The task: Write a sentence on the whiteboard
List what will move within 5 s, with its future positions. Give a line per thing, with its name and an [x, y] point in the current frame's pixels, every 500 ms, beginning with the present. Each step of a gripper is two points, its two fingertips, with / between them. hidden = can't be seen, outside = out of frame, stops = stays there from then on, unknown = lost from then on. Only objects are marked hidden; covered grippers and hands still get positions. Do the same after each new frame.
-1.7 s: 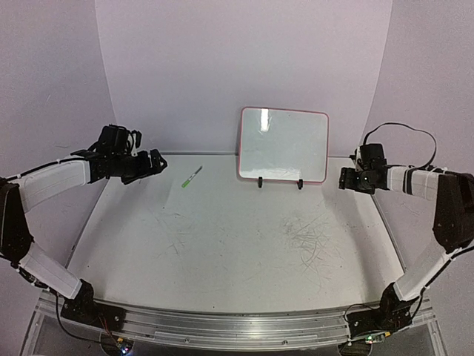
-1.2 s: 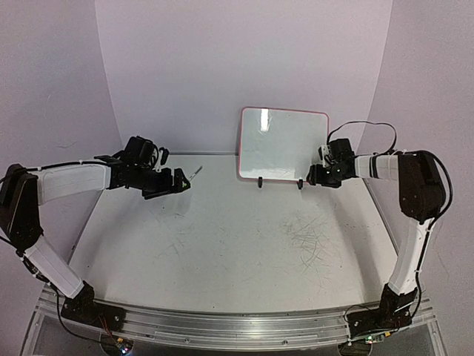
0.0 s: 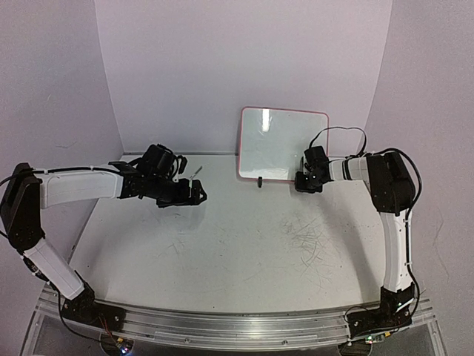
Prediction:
pink-framed whiteboard: [283, 145] [284, 157] [284, 171] [274, 195] [272, 202] stops
white marker pen: [193, 176] [193, 176] [193, 176] [193, 176] [193, 176] [193, 176] [193, 176] hidden hidden [201, 138] [236, 175]
green marker cap: hidden hidden hidden hidden hidden [185, 183] [185, 183] [186, 186] [158, 178] [180, 165] [217, 195]
robot's left gripper: [179, 200]/[205, 198] [180, 200]/[206, 198] [178, 194]/[205, 193] [169, 191]/[197, 190] [165, 187]/[193, 184] [168, 173]/[191, 171] [181, 178]/[198, 181] [187, 181]/[190, 182] [159, 182]/[161, 182] [174, 133]/[176, 134] [227, 186]/[229, 187]
robot's right gripper: [298, 187]/[301, 187] [298, 189]/[301, 189] [302, 211]/[305, 211] [295, 247]/[299, 246] [294, 253]/[297, 252] [294, 242]/[311, 242] [305, 228]/[321, 229] [297, 221]/[316, 221] [303, 201]/[330, 202] [269, 175]/[295, 170] [263, 180]/[275, 179]

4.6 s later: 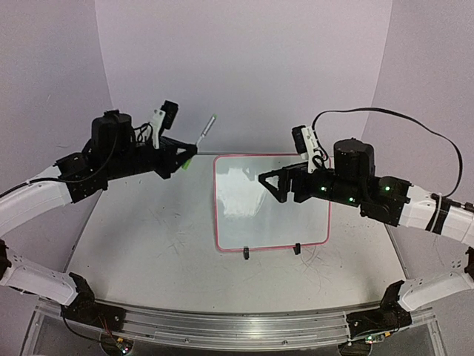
white marker pen: [201, 138] [240, 180] [253, 192] [264, 191] [267, 189] [260, 192] [260, 198] stops
green marker cap: [187, 162] [221, 199] [232, 209] [241, 206] [243, 203] [236, 204] [236, 209] stops
robot's left gripper: [193, 149]/[195, 150] [232, 189]/[233, 191] [246, 201]/[247, 203] [249, 198]/[254, 211] [250, 206]/[251, 208] [240, 206]/[241, 209] [242, 212]/[242, 214] [244, 215]/[245, 218] [244, 220]/[245, 223] [242, 214]/[243, 216] [242, 214]/[243, 217]
robot's right gripper: [260, 178]/[283, 172] [263, 180]/[274, 179] [260, 186]/[263, 187] [269, 184]/[269, 184] [272, 181]/[272, 181] [270, 195]/[274, 193] [263, 206]/[265, 205] [259, 207]/[260, 207] [254, 207]/[255, 207] stops

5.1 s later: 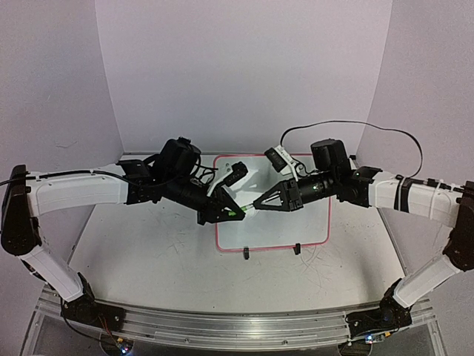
white marker pen: [261, 202] [281, 190] [299, 178] [306, 167] [313, 160] [323, 155] [297, 164] [267, 174] [257, 168] [246, 165] [238, 171]
green marker cap: [236, 211] [216, 205] hidden hidden hidden [170, 232] stops
robot's left gripper: [242, 214]/[243, 217] [226, 211]/[227, 215] [178, 194]/[181, 196] [165, 224]/[168, 225] [160, 230]/[169, 231] [155, 203]/[177, 203] [199, 186]/[210, 184] [216, 179]/[218, 177] stops
robot's right gripper: [255, 206]/[255, 206] [270, 199]/[270, 199] [303, 176]/[304, 175] [305, 168]/[306, 167] [313, 162]/[314, 161] [322, 156]/[323, 156] [297, 164]/[298, 164] [267, 174]/[269, 173] [261, 167]/[262, 166] [243, 166]/[245, 165] [237, 172]/[239, 171]

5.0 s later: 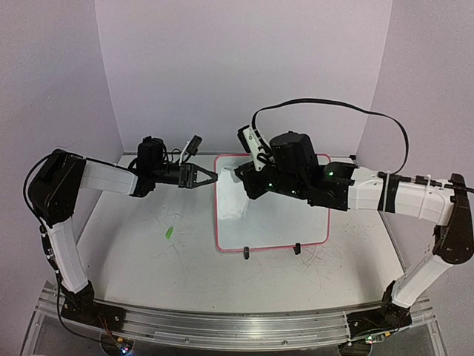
white marker pen: [238, 171] [238, 171] [238, 171] [238, 171] [238, 171] [238, 171] [237, 178] [236, 185] [237, 180] [239, 175] [238, 172]
robot's right gripper: [237, 172]/[239, 171] [235, 173]/[237, 172] [233, 172]/[234, 172] [233, 171]/[235, 170] [234, 169]/[236, 168] [234, 171]/[236, 170] [232, 179]/[234, 178] [231, 185]/[233, 185] [236, 175]/[238, 174] stops

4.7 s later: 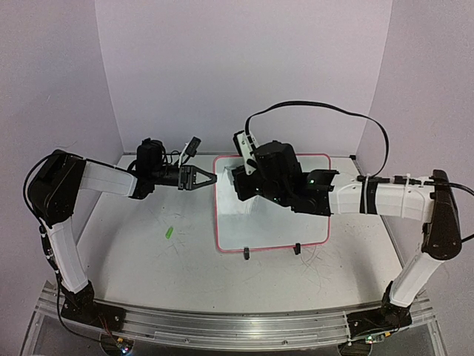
white marker pen: [239, 172] [238, 172] [237, 172] [237, 172] [237, 174] [236, 178] [235, 184] [234, 188] [239, 184] [242, 176] [242, 173]
robot's right gripper: [234, 172]/[236, 172] [234, 172]/[236, 172] [234, 172]/[236, 171] [234, 172]/[236, 172] [234, 173]/[236, 173] [233, 180]/[235, 179] [232, 186]/[234, 185] [231, 190]/[233, 190] [237, 186]/[238, 185] [239, 177]/[241, 176] [239, 174]/[241, 173]

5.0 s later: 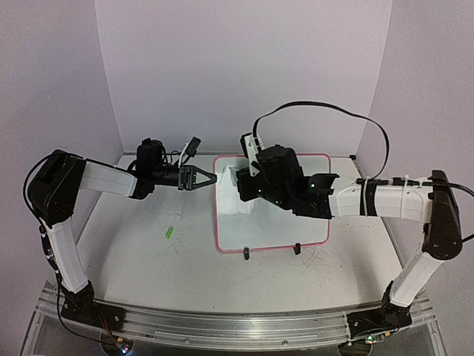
white marker pen: [242, 173] [241, 173] [239, 176] [236, 181] [237, 184] [240, 187] [242, 186] [244, 184] stops
robot's right gripper: [239, 174]/[241, 173] [239, 174]/[241, 173] [237, 176]/[239, 176] [232, 182]/[234, 181] [233, 185]/[235, 185] [238, 188]/[240, 188] [238, 189]/[240, 188] [251, 182]/[252, 182] [243, 184]/[244, 183] stops

